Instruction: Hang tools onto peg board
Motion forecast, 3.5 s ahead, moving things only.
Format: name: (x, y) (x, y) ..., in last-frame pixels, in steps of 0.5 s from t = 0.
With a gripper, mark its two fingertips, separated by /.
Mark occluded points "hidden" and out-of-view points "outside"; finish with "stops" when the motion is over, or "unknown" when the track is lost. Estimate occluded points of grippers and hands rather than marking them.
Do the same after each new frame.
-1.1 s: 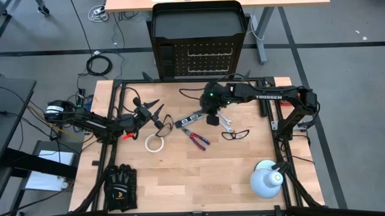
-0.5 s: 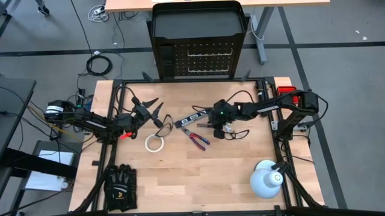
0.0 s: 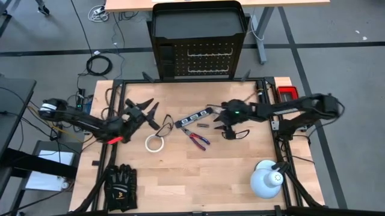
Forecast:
robot's left gripper: (155, 98)/(160, 102) (143, 110)/(146, 115) (146, 141)/(146, 143) (129, 165)/(129, 165) (117, 176)/(117, 176) stops
robot's right gripper: (213, 129)/(212, 122) (226, 123)/(226, 116) (234, 128)/(233, 126) (235, 131)/(235, 129) stops

